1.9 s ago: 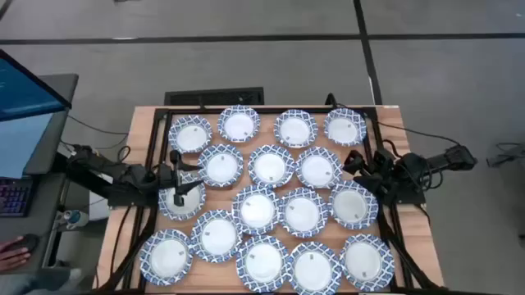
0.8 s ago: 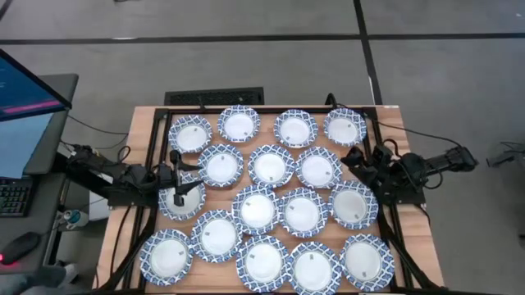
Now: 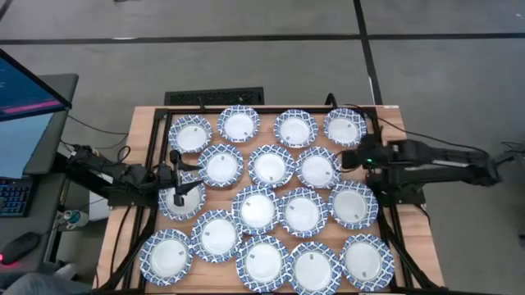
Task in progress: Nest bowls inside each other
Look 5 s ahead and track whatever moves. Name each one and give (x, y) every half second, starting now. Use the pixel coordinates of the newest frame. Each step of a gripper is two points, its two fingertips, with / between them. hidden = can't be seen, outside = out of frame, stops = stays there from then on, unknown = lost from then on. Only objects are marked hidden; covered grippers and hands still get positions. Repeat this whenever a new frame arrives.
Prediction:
blue patterned paper bowl: (318, 169) (318, 169) (318, 169) (320, 167) (315, 167) (312, 162) (291, 163) (269, 166) (264, 167) stops
robot's right gripper: (343, 159)/(354, 159) (333, 164)/(345, 162) (333, 168)/(345, 167) (336, 165)/(342, 164) (330, 162)/(330, 162) (330, 152)/(330, 152) (307, 151)/(308, 151) (281, 157)/(281, 157) (279, 155)/(283, 154) (293, 136)/(302, 132) (327, 137)/(337, 133)

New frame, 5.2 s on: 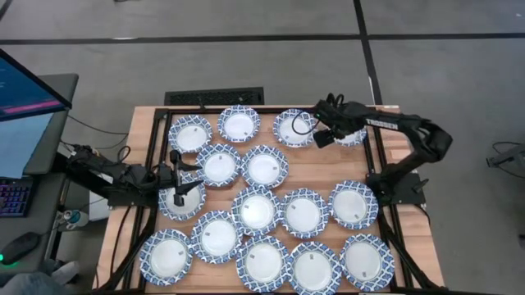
blue patterned paper bowl: (345, 127) (345, 127) (346, 128) (338, 127) (319, 127) (297, 130) stops
robot's left gripper: (203, 169)/(205, 181) (203, 169)/(205, 181) (203, 169)/(205, 181) (203, 169)/(205, 181) (202, 164)/(205, 176) (203, 172)/(203, 184) (201, 169)/(198, 179) (208, 180)/(206, 193) (211, 182)/(209, 194) (214, 162)/(214, 174) (217, 146)/(218, 158)
robot's right gripper: (330, 139)/(340, 134) (327, 140)/(336, 136) (331, 140)/(335, 138) (329, 136)/(330, 136) (307, 140)/(307, 140) (293, 156)/(293, 156) (300, 141)/(300, 141) (297, 141)/(297, 141) (296, 137)/(296, 137) (291, 142)/(292, 141) (282, 150)/(285, 142)

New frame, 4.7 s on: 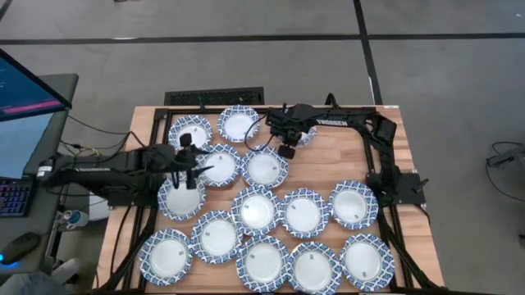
blue patterned paper bowl: (218, 166) (218, 166) (218, 166) (218, 166) (218, 165) (223, 152) (228, 140) (234, 131) stops
robot's left gripper: (213, 154)/(214, 165) (221, 147)/(222, 158) (223, 152)/(225, 163) (215, 166)/(216, 176) (215, 181)/(213, 191) (221, 178)/(221, 184) (225, 158)/(225, 158) (233, 139)/(233, 139) (238, 143)/(238, 144) (236, 137)/(237, 146) (211, 136)/(213, 145)
robot's right gripper: (289, 142)/(290, 139) (274, 150)/(279, 139) (289, 139)/(295, 129) (300, 132)/(306, 121) (305, 125)/(311, 115) (305, 124)/(311, 114) (306, 119)/(313, 110) (303, 121)/(310, 112) (304, 120)/(311, 111) (304, 124)/(310, 114) (301, 125)/(308, 114)

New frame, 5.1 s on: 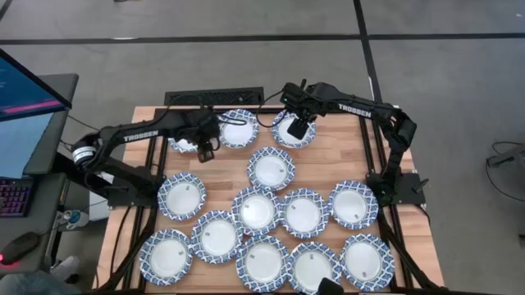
blue patterned paper bowl: (190, 134) (190, 134) (190, 134) (206, 133) (221, 132) (230, 131) stops
robot's left gripper: (207, 137)/(209, 146) (197, 145)/(202, 151) (193, 146)/(199, 153) (193, 150)/(194, 152) (220, 135)/(220, 135) (230, 145)/(230, 145) (226, 144)/(226, 146) (225, 145)/(225, 149) (221, 146)/(222, 150) (224, 159)/(224, 163) (224, 149)/(224, 153)
robot's right gripper: (301, 124)/(307, 114) (300, 124)/(306, 114) (300, 124)/(307, 114) (300, 124)/(307, 114) (305, 121)/(312, 112) (309, 124)/(316, 114) (317, 119)/(327, 110) (326, 137)/(336, 128) (320, 138)/(330, 129) stops

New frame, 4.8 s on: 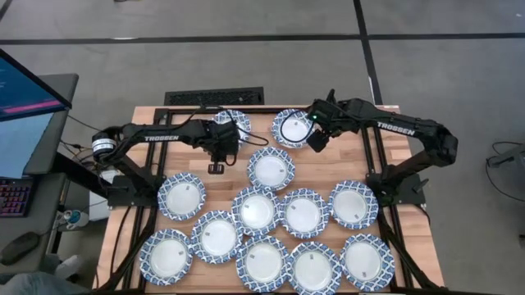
blue patterned paper bowl: (230, 129) (230, 129) (230, 129) (230, 129) (231, 128) (232, 128) (232, 128) (233, 128) (234, 128) (240, 128) (261, 142)
blue patterned paper bowl: (230, 129) (230, 129) (230, 129) (230, 129) (231, 129) (232, 129) (232, 129) (233, 129) (234, 129) (240, 129) (261, 143)
blue patterned paper bowl: (230, 128) (230, 128) (230, 128) (230, 128) (231, 127) (232, 127) (232, 127) (233, 127) (234, 127) (240, 127) (261, 141)
robot's left gripper: (225, 153)/(225, 157) (227, 140)/(227, 143) (232, 142)/(232, 145) (231, 139)/(231, 150) (231, 145)/(232, 155) (231, 140)/(233, 148) (235, 140)/(237, 148) (235, 141)/(236, 149) (237, 141)/(237, 141) (242, 142)/(242, 142) (259, 153)/(259, 153)
robot's right gripper: (319, 136)/(328, 127) (319, 134)/(328, 125) (320, 134)/(328, 124) (321, 135)/(329, 124) (323, 134)/(331, 124) (324, 134)/(332, 124) (325, 133)/(332, 123) (328, 126)/(337, 116) (330, 125)/(338, 115) stops

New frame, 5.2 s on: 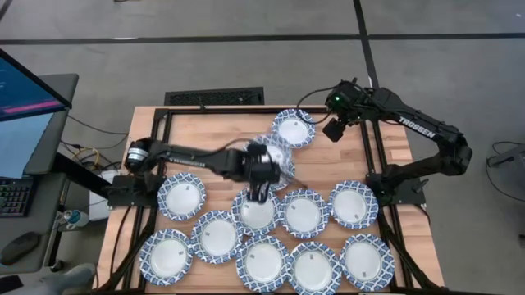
blue patterned paper bowl: (294, 129) (294, 129) (294, 129) (294, 129) (294, 129) (294, 129) (292, 129) (293, 129) (293, 128) (294, 124) (284, 137)
blue patterned paper bowl: (294, 129) (294, 129) (294, 129) (294, 129) (294, 129) (294, 129) (292, 129) (293, 130) (293, 129) (294, 125) (284, 138)
blue patterned paper bowl: (270, 154) (273, 166) stops
blue patterned paper bowl: (270, 155) (273, 166) stops
blue patterned paper bowl: (270, 153) (273, 165) stops
robot's left gripper: (265, 172)/(265, 172) (270, 184)/(270, 184) (267, 185)/(266, 188) (265, 178)/(264, 187) (272, 169)/(272, 183) (274, 169)/(273, 184) (278, 160)/(276, 175) (278, 150)/(277, 165) stops
robot's right gripper: (331, 125)/(340, 116) (325, 133)/(334, 123) (322, 138)/(330, 128) (321, 152)/(326, 141) (316, 159)/(316, 146) (304, 148)/(305, 136) (305, 152)/(305, 141) (303, 155)/(303, 144) (301, 150)/(302, 140) (298, 143)/(299, 139) (303, 138)/(303, 137)

